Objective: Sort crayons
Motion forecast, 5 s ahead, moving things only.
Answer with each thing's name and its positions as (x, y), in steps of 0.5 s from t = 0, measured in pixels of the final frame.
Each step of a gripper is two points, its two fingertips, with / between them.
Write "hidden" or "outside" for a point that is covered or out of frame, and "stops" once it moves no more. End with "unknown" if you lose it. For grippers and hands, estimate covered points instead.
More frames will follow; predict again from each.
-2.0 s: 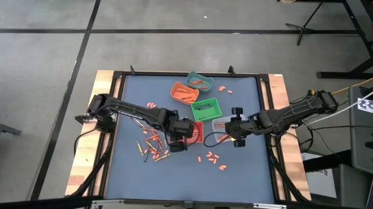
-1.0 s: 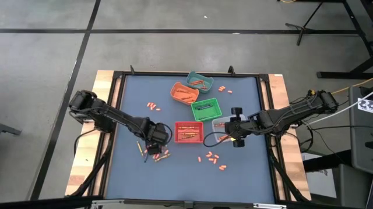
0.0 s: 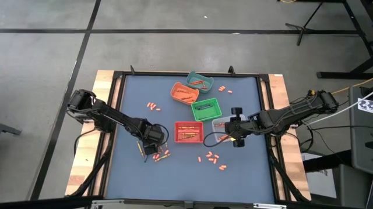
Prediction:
robot's left gripper: (149, 137)/(150, 139) (150, 138)/(150, 138) (154, 138)/(154, 138) (164, 130)/(164, 130) (181, 114)/(181, 114) (192, 92)/(193, 92) (196, 77)/(196, 78) (193, 78)/(193, 78) (193, 77)/(193, 78) (192, 77)/(193, 78) (191, 74)/(193, 77)

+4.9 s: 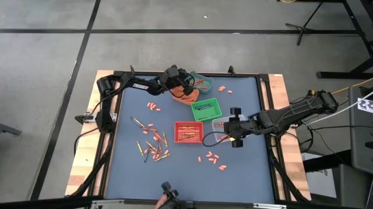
robot's left gripper: (191, 75)/(193, 78) (184, 78)/(186, 81) (169, 110)/(172, 112) (167, 127)/(170, 128) (166, 136)/(169, 138) (164, 137)/(168, 138) (165, 137)/(167, 138) (166, 136)/(167, 136) (167, 130)/(167, 130) (185, 125)/(185, 125) (187, 130)/(188, 132)

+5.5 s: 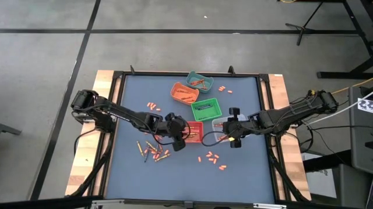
black crayon: (146, 155) (146, 155) hidden hidden hidden hidden hidden hidden hidden hidden (202, 106)
robot's left gripper: (186, 131)/(187, 134) (168, 134)/(169, 137) (157, 151)/(159, 153) (149, 156)/(152, 158) (146, 154)/(148, 155) (146, 154)/(148, 155) (147, 154)/(148, 155) (153, 157)/(153, 157) (173, 145)/(173, 145) (195, 118)/(195, 118) (203, 104)/(204, 104)
robot's right gripper: (223, 130)/(222, 126) (222, 130)/(222, 126) (222, 130)/(222, 126) (222, 130)/(222, 126) (222, 130)/(222, 126) (222, 130)/(222, 126) (222, 130)/(222, 126) (222, 130)/(222, 126) (229, 126)/(229, 121) (231, 126)/(231, 121) (228, 127)/(228, 122)

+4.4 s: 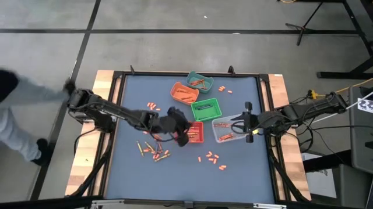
black crayon: hidden (201, 105) (204, 108) (204, 110) (205, 114) stops
robot's left gripper: (192, 124)/(192, 125) (202, 103)/(202, 104) (203, 108)/(203, 108) (202, 108)/(203, 111) (202, 108)/(203, 110) (184, 118)/(184, 121) (161, 127)/(162, 130) (155, 128)/(156, 131) (156, 129)/(157, 131) (159, 128)/(159, 129) (176, 115)/(176, 115)

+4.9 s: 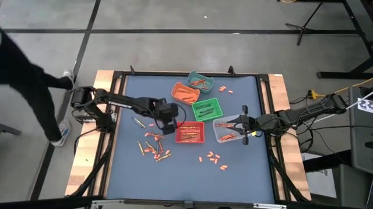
robot's left gripper: (172, 118)/(172, 119) (189, 105)/(189, 106) (193, 100)/(193, 100) (193, 100)/(193, 100) (195, 99)/(195, 99) (196, 98)/(196, 98) (198, 96)/(198, 96) (203, 93)/(203, 93) (200, 76)/(201, 76) (196, 73)/(196, 74) (195, 73)/(196, 74)
robot's right gripper: (227, 128)/(227, 123) (227, 128)/(227, 123) (232, 121)/(232, 116) (244, 111)/(245, 106) (242, 112)/(243, 108) (236, 121)/(237, 116) (236, 118)/(237, 114) (233, 119)/(234, 115) (233, 113)/(234, 108) stops

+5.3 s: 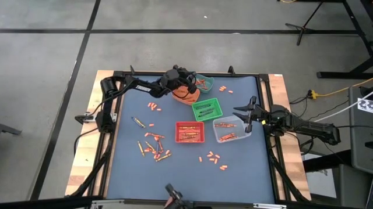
robot's left gripper: (195, 73)/(197, 75) (191, 72)/(193, 74) (162, 100)/(164, 102) (143, 129)/(144, 132) (138, 143)/(141, 144) (138, 143)/(141, 143) (138, 143)/(141, 143) (141, 145)/(143, 145) (139, 148)/(142, 148) (140, 146)/(141, 146) (145, 143)/(145, 143)

